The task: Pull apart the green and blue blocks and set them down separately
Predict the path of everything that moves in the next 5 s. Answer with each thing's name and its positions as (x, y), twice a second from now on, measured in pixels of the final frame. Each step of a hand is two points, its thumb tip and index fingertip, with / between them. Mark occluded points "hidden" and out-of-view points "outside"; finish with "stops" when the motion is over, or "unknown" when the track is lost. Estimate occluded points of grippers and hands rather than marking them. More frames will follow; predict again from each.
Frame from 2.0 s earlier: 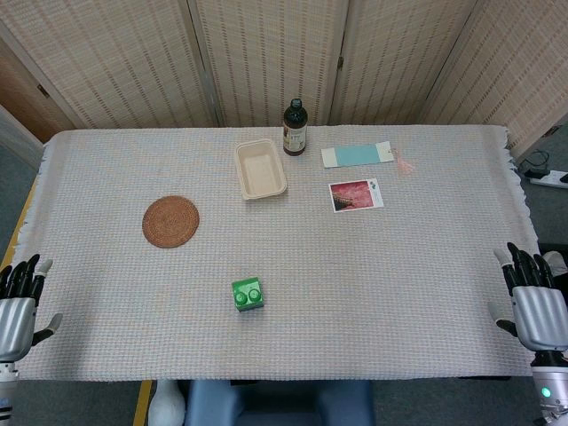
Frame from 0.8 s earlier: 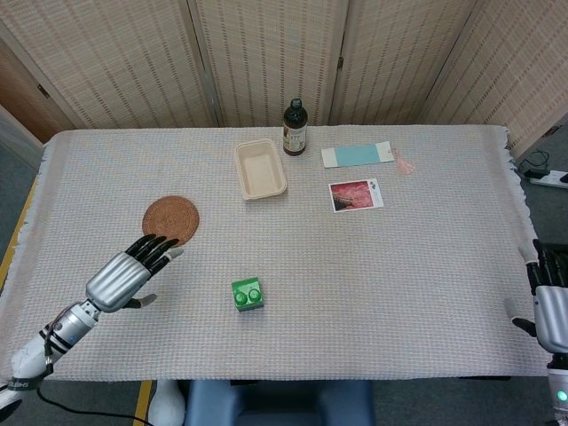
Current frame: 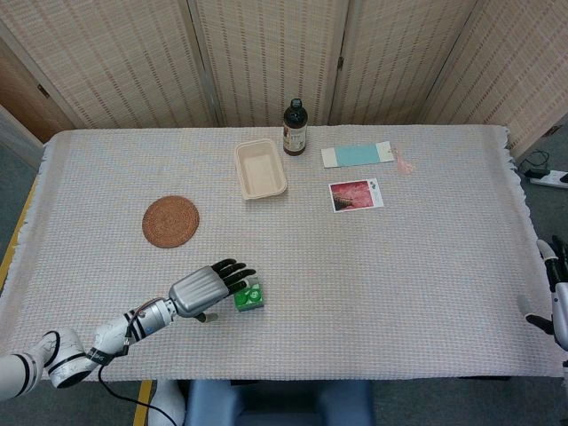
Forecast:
green block: (248, 294) (248, 294) (248, 294) (247, 294) (247, 293) (244, 290) (238, 284) (240, 280) (245, 280) (246, 275) (248, 272)
blue block: (248, 297) (248, 297) (248, 297) (249, 297) (252, 295) (253, 291) (250, 282) (253, 276) (257, 275) (259, 271) (261, 269)
left hand: (217, 316)/(257, 280) (229, 312)/(270, 280) (233, 312)/(272, 287) (233, 310)/(264, 291) (234, 307)/(262, 289) (234, 305)/(259, 284) (230, 301)/(255, 279) (232, 297)/(257, 275) (236, 297)/(262, 275) (238, 291)/(263, 269) (241, 287)/(266, 265)
right hand: (520, 296)/(538, 241) (519, 296)/(537, 241) (517, 296)/(534, 242) (518, 296)/(534, 242) (515, 296)/(530, 242) (495, 296)/(508, 242) (441, 290)/(446, 235) (372, 281)/(365, 231) (321, 280)/(307, 234) (296, 273)/(282, 227) (279, 273)/(266, 228)

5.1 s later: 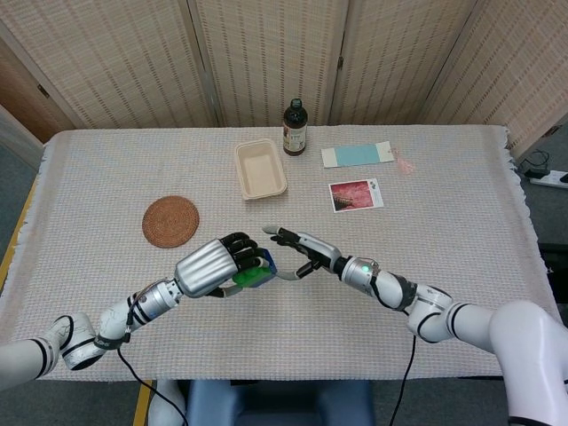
green block: (248, 272) (246, 271) (246, 271) (247, 269) (247, 267) (244, 264) (237, 258) (220, 259) (198, 269) (179, 264) (175, 268)
blue block: (261, 268) (257, 266) (257, 266) (258, 264) (258, 262) (259, 261) (265, 258) (298, 259) (349, 265) (367, 267) (367, 272)
left hand: (241, 287)/(266, 264) (239, 286)/(264, 264) (239, 287)/(264, 264) (242, 285)/(265, 263) (242, 284)/(265, 261) (240, 282)/(264, 259) (236, 276)/(259, 251) (219, 277)/(238, 251) (199, 287)/(212, 259) (182, 282)/(191, 252) (177, 286)/(186, 254)
right hand: (276, 273)/(264, 229) (266, 273)/(251, 232) (262, 276)/(252, 240) (259, 275)/(251, 241) (257, 274)/(251, 239) (260, 273)/(253, 239) (269, 271)/(260, 239) (304, 273)/(293, 242) (354, 280)/(343, 248) (370, 283)/(362, 251) (372, 287)/(362, 256)

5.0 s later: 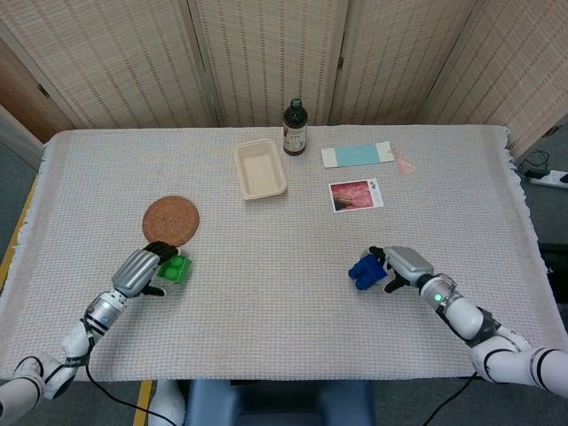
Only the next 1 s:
green block: (175, 268) (186, 274) (191, 277)
blue block: (367, 272) (350, 271) (348, 273)
left hand: (177, 286)/(186, 254) (172, 288)/(184, 239) (138, 283)/(142, 225)
right hand: (372, 287)/(362, 256) (379, 279)/(364, 231) (431, 271)/(424, 220)

